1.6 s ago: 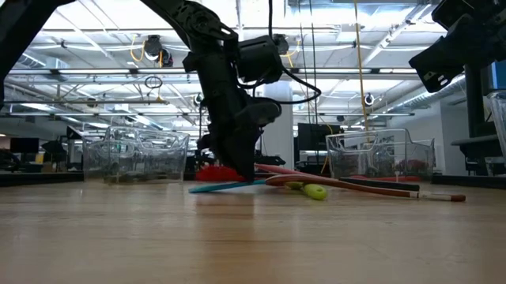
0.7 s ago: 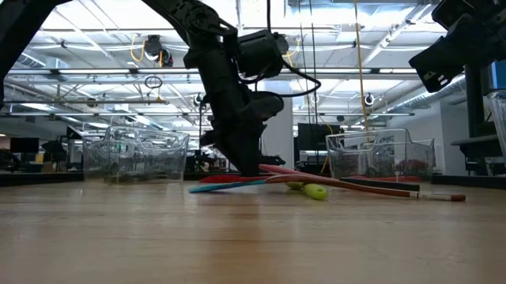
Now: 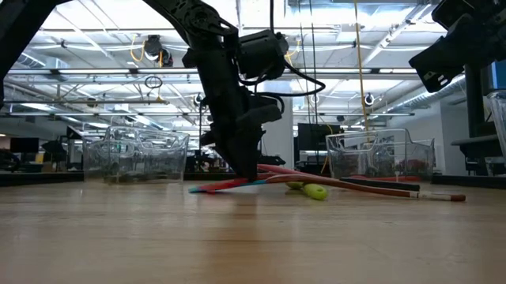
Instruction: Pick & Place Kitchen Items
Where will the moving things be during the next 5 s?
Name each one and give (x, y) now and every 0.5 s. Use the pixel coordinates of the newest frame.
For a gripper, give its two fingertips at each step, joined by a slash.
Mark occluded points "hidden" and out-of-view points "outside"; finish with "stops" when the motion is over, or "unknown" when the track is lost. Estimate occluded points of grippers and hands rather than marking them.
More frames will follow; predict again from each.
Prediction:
red silicone spatula: (247, 181) (243, 181) (240, 180) (229, 175) (221, 148) (240, 99) (258, 55) (274, 32) (289, 9) (294, 3) (296, 3)
robot's left gripper: (247, 180)/(253, 180) (245, 181)/(250, 181) (246, 181)/(247, 181) (240, 173)/(240, 173) (215, 163)/(215, 163) (230, 133)/(230, 133) (265, 46)/(265, 46) (285, 17)/(285, 17) (290, 3)/(290, 3) outside outside
robot's right gripper: (413, 64)/(413, 64) (413, 64)/(413, 64) (413, 64)/(413, 64) (413, 64)/(413, 64) (412, 65)/(412, 65) (410, 60)/(410, 60) (387, 3)/(387, 3) (363, 35)/(363, 35) (356, 18)/(357, 15) (343, 4)/outside (308, 17)/outside

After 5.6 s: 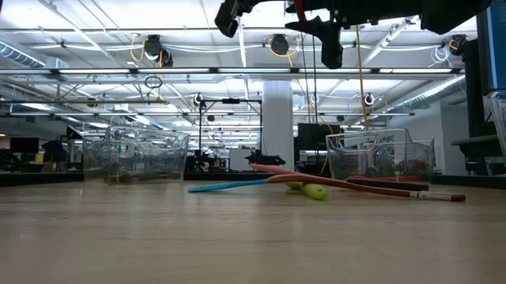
red silicone spatula: (298, 2) (307, 13) (317, 25) (331, 31) (353, 22) hidden (419, 2) hidden hidden hidden hidden
robot's left gripper: outside (286, 13)/(288, 8) (260, 52)/(265, 46) (241, 73)/(245, 71) (241, 64)/(246, 61) (227, 64)/(231, 61) (230, 55)/(234, 51) (232, 52)/(235, 48) (232, 51)/(235, 47) (233, 49)/(237, 44) (234, 46)/(238, 41)
robot's right gripper: (287, 26)/(288, 13) (296, 35)/(296, 33) (305, 65)/(305, 64) (321, 62)/(321, 62) (351, 9)/(350, 11) outside outside outside outside outside outside

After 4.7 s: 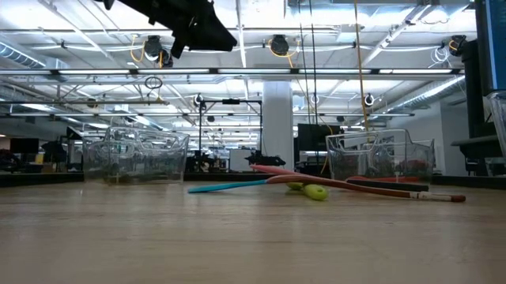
robot's left gripper: (233, 48)/(237, 43) (235, 46)/(238, 40) (236, 44)/(240, 38) (237, 43)/(240, 37) (226, 33)/(227, 27) (196, 48)/(195, 40) (191, 62)/(189, 55) stops
robot's right gripper: outside outside outside outside outside outside outside/(385, 0) (348, 101)/(348, 101) (344, 147)/(344, 147) (351, 158)/(347, 162) (347, 158)/(337, 166)

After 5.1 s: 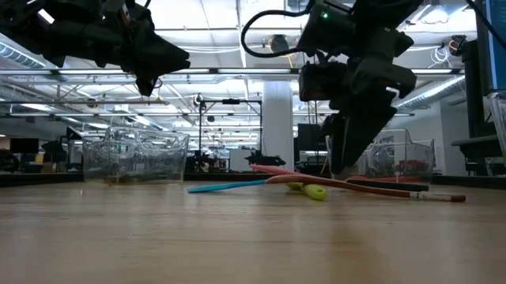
brown wooden spoon: (360, 188) (360, 188) (349, 159) (332, 73) (322, 32) (315, 20) (334, 44) (360, 78) (381, 109) (383, 129) (380, 143)
robot's left gripper: (191, 64)/(190, 56) (191, 64)/(190, 57) (191, 64)/(190, 57) (192, 62)/(190, 55) (193, 56)/(191, 48) (191, 50)/(189, 41) (192, 50)/(190, 41) (192, 52)/(191, 43) stops
robot's right gripper: (346, 162)/(337, 170) (344, 203)/(337, 201) (340, 201)/(338, 200) (324, 106)/(323, 109) outside outside (321, 46)/(321, 44) (362, 91)/(361, 89) (378, 112)/(376, 111) (382, 132)/(380, 131) (373, 146)/(371, 145)

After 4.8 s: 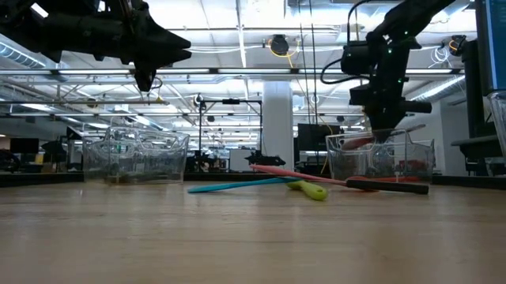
brown wooden spoon: (380, 136) (379, 152) (379, 161) (380, 170) (381, 177) stops
robot's left gripper: (193, 54)/(192, 45) (193, 54)/(192, 45) (193, 54)/(192, 45) (193, 54)/(192, 45) (193, 54)/(192, 45) (193, 55)/(192, 47) (194, 54)/(193, 45) (194, 51)/(194, 42) (197, 44)/(198, 36) (221, 49)/(223, 42) (261, 64)/(264, 59)
robot's right gripper: (379, 139)/(377, 139) (377, 156)/(375, 155) (377, 161)/(375, 161) (377, 162)/(374, 162) (374, 161)/(369, 159) (366, 127)/(365, 126) (358, 78)/(358, 78) (366, 18)/(366, 18) (388, 1)/(388, 1) (411, 10)/(411, 10) (412, 25)/(412, 25)

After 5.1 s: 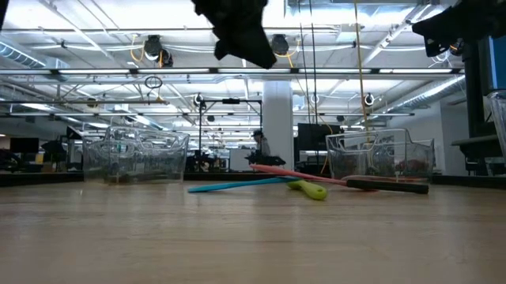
pink silicone utensil: (313, 177) (313, 177) (313, 177) (313, 177) (313, 177) (313, 177) (313, 177) (313, 168) (313, 156) (314, 112) (324, 28)
robot's left gripper: (268, 67)/(272, 62) (278, 105)/(282, 103) (277, 138)/(280, 137) (277, 138)/(280, 137) (272, 139)/(281, 137) (270, 164)/(278, 167) (270, 169)/(277, 172) (272, 173)/(274, 174) (272, 164)/(274, 165) (281, 119)/(282, 119) (308, 43)/(310, 40)
robot's right gripper: (414, 27)/(414, 27) (417, 35)/(417, 35) (414, 38)/(414, 38) (414, 38)/(414, 38) (414, 38)/(414, 38) (414, 39)/(414, 39) (415, 39)/(415, 39) (415, 40)/(415, 40) (415, 40)/(415, 40) (414, 39)/(414, 39) (411, 12)/(411, 12)

